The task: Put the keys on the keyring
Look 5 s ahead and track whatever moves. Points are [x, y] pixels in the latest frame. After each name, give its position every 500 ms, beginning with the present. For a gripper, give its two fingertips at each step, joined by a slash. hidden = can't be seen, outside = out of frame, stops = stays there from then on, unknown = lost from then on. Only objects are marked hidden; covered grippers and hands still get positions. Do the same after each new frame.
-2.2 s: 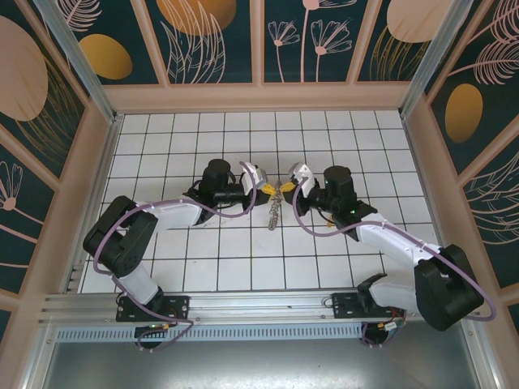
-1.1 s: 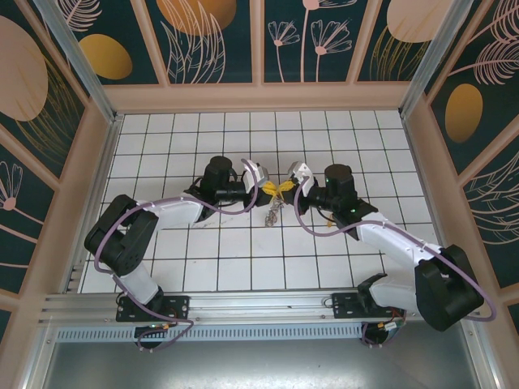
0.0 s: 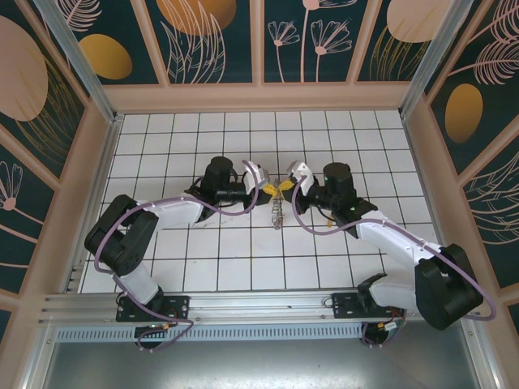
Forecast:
metal disc with keyrings: [277, 203] [277, 204] [277, 204] [277, 204] [279, 203] [281, 208] [277, 219] [279, 224] stops
key with red tag: [281, 194] [283, 195] [283, 195] [282, 196] [286, 198] [300, 211] [295, 234] [298, 247] stops
key with red tag: [279, 221] [283, 220] [282, 220] [280, 221] [283, 220] [287, 226] [281, 243] stops
robot's left gripper: [276, 192]/[276, 193] [276, 192]/[276, 193] [276, 192]/[276, 193] [275, 192]/[275, 193] [274, 189]/[276, 197] [269, 179]/[273, 188] [233, 155]/[251, 162] [226, 166]/[247, 166] [246, 205]/[259, 200] [250, 214]/[262, 209] [257, 216]/[266, 212]
robot's right gripper: [280, 187]/[280, 187] [283, 189]/[283, 189] [281, 186]/[282, 186] [278, 186]/[278, 186] [284, 186]/[284, 186] [298, 199]/[298, 199] [296, 225]/[296, 225] [307, 224]/[314, 225] [303, 216]/[310, 218] [298, 216]/[305, 218] [295, 219]/[300, 220]

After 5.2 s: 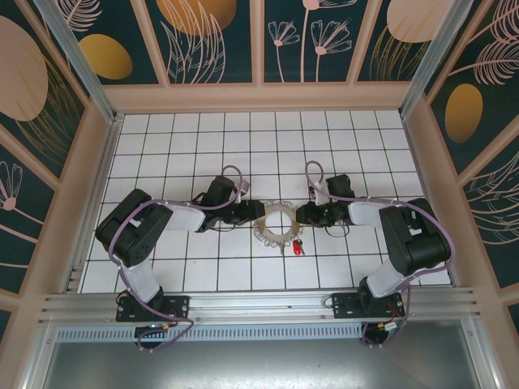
metal disc with keyrings: [278, 223] [278, 222] [278, 219] [279, 209] [279, 195] [276, 177] [275, 173] [274, 171] stops
key with red tag: [298, 247] [298, 247] [296, 245] [291, 237] [288, 225] [287, 209] [286, 203] [287, 202] stops
key with red tag: [277, 241] [277, 241] [277, 240] [274, 235] [273, 226] [273, 211] [272, 203] stops
robot's left gripper: [257, 216]/[266, 212] [258, 216]/[266, 212] [258, 215]/[266, 212] [252, 205]/[265, 200] [229, 183]/[247, 176] [241, 167]/[253, 166] [250, 166]/[256, 167] [252, 165]/[253, 165] [252, 161]/[252, 161] [252, 158]/[254, 159] [254, 157]/[256, 157]
robot's right gripper: [295, 218]/[299, 219] [295, 219]/[297, 220] [294, 215]/[296, 216] [298, 207]/[298, 207] [300, 189]/[300, 189] [298, 167]/[298, 167] [297, 167]/[297, 167] [295, 166]/[295, 166] [295, 162]/[296, 162] stops

